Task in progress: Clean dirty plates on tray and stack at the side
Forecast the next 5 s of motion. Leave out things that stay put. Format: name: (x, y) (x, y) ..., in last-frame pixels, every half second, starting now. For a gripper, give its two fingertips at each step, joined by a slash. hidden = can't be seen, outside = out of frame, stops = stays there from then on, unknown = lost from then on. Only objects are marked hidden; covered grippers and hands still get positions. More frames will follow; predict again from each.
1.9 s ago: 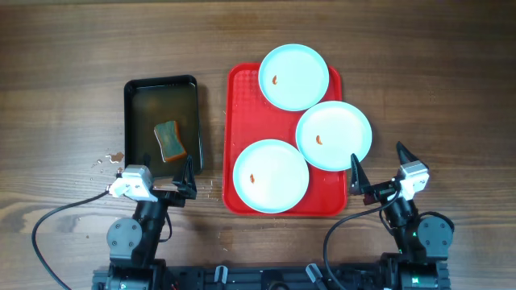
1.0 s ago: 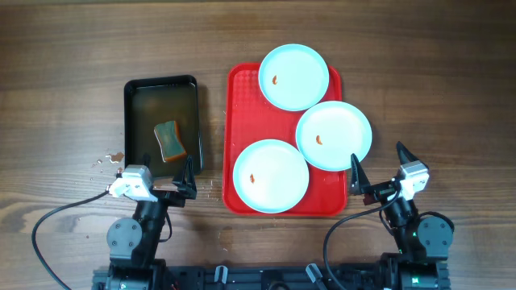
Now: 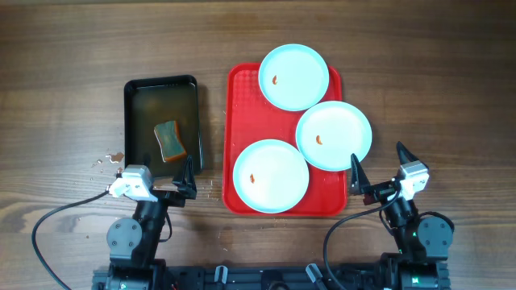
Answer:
robot's left gripper: (147, 154)/(186, 156) (147, 154)/(186, 156) (147, 154)/(186, 156) (147, 154)/(186, 156) (147, 154)/(186, 156) (148, 154)/(187, 156) (156, 135)/(196, 145) (148, 141)/(179, 127) (175, 137)/(175, 137) (169, 134)/(171, 133) (170, 135)/(170, 135)
robot's right gripper: (353, 155)/(396, 143) (353, 155)/(396, 143) (353, 155)/(396, 143) (353, 155)/(396, 143) (353, 155)/(396, 143) (353, 155)/(395, 143) (345, 159)/(375, 148) (339, 126)/(368, 135) (343, 124)/(374, 132) (344, 123)/(375, 131) (347, 124)/(381, 133)

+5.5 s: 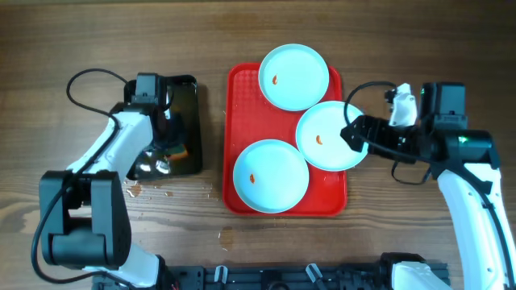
light blue plate: (271, 176) (272, 173) (272, 171) (273, 169) (275, 164) (277, 159) (280, 147) (281, 142) (316, 135) (374, 124) (421, 115)
green and orange sponge: (173, 140) (213, 149) (253, 158) (252, 165) (209, 157) (167, 148) stops
robot's left gripper: (171, 138)/(171, 138) (210, 129)/(210, 129) (249, 147)/(249, 147) (255, 166)/(255, 166) (207, 126)/(207, 126) (156, 140)/(160, 139) (153, 142)/(165, 137) (151, 142)/(166, 136) stops
robot's right gripper: (342, 133)/(374, 141) (304, 175)/(317, 176) (307, 176)/(307, 176) (306, 175)/(307, 175) (306, 176)/(306, 176) (316, 149)/(317, 149) (317, 137)/(317, 137) (317, 136)/(317, 136) (326, 130)/(326, 130) (450, 141)/(450, 141) (370, 125)/(386, 130)

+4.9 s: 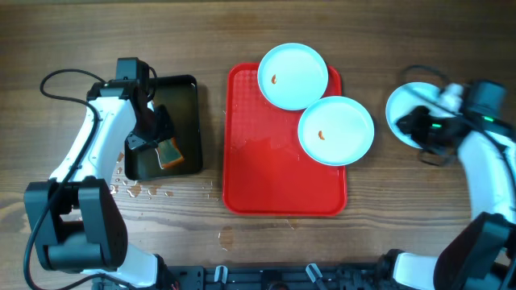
light blue plate: (335, 130) (330, 136) (307, 145) (282, 153) (281, 154) (281, 154) (281, 154) (281, 153) (281, 153) (284, 154) (305, 128)
green and orange sponge: (167, 148) (167, 148) (167, 148) (167, 148) (167, 146) (169, 139) (191, 119) (210, 126) (228, 134) (180, 136) (169, 140)
robot's left gripper: (153, 143)/(168, 136) (141, 134)/(166, 123) (140, 136)/(167, 125) (141, 136)/(168, 124) (161, 149)/(169, 145) (161, 132)/(161, 132) (220, 118)/(220, 118) (280, 159)/(280, 159) (240, 143)/(240, 143) (160, 122)/(160, 122) (152, 126)/(181, 113)
robot's right gripper: (400, 123)/(413, 133) (366, 131)/(375, 133) (328, 154)/(333, 155) (315, 152)/(321, 152) (316, 153)/(316, 153) (316, 154)/(316, 154) (316, 155)/(316, 155) (317, 156)/(317, 156) (312, 161)/(312, 161) (316, 156)/(317, 156) (342, 117)/(342, 117)

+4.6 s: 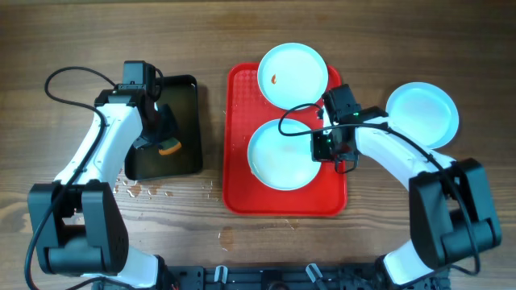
light blue plate: (285, 155) (310, 122) (304, 121) (310, 120) (357, 118) (404, 116) (423, 114) stops
light blue plate: (293, 77) (293, 77) (293, 77) (293, 77) (293, 77) (293, 77) (293, 77) (288, 96) (290, 142) stops
robot's left gripper: (160, 133)/(162, 132) (150, 124)/(181, 111) (151, 125)/(181, 112) (151, 125)/(181, 112) (151, 127)/(182, 114) (151, 127)/(182, 114) (151, 127)/(182, 114) (151, 128)/(182, 114) (151, 128)/(182, 115) (151, 130)/(183, 116) (156, 151)/(185, 138)
robot's right gripper: (319, 155)/(319, 155) (343, 114)/(344, 114) (330, 117)/(331, 117) (331, 116)/(332, 116) (393, 115)/(393, 115) (449, 112)/(463, 132) (314, 85)/(331, 83) (321, 95)/(321, 95) (319, 148)/(329, 151) (321, 143)/(321, 143) (318, 138)/(324, 137)

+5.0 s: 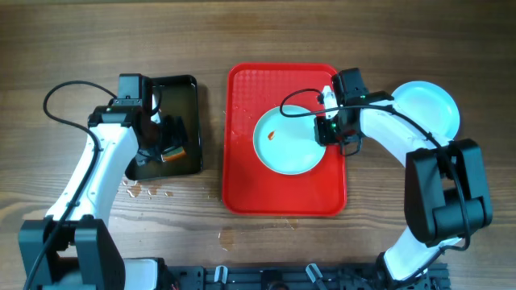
light blue plate: (289, 139) (288, 143) (288, 143) (288, 143) (288, 143) (288, 143) (277, 142) (285, 143) (298, 130) (301, 115) (302, 111)
green and orange sponge: (169, 141) (169, 141) (173, 144) (190, 137) (226, 110) (283, 141) (258, 137) (191, 114) (172, 130) (169, 137) (169, 137)
robot's left gripper: (156, 151)/(185, 138) (164, 141)/(186, 133) (164, 140)/(181, 135) (172, 153)/(172, 153) (222, 111)/(222, 111) (284, 142)/(284, 142) (244, 134)/(244, 134) (191, 109)/(191, 109) (150, 134)/(182, 124) (136, 122)/(176, 108) (136, 122)/(176, 108)
robot's right gripper: (318, 138)/(324, 137) (321, 139)/(321, 139) (321, 139)/(321, 139) (321, 139)/(321, 139) (321, 139)/(321, 139) (321, 140)/(322, 140) (313, 144)/(314, 144) (318, 147)/(324, 146) (334, 125)/(334, 125) (329, 110)/(329, 110) (323, 109)/(323, 109)

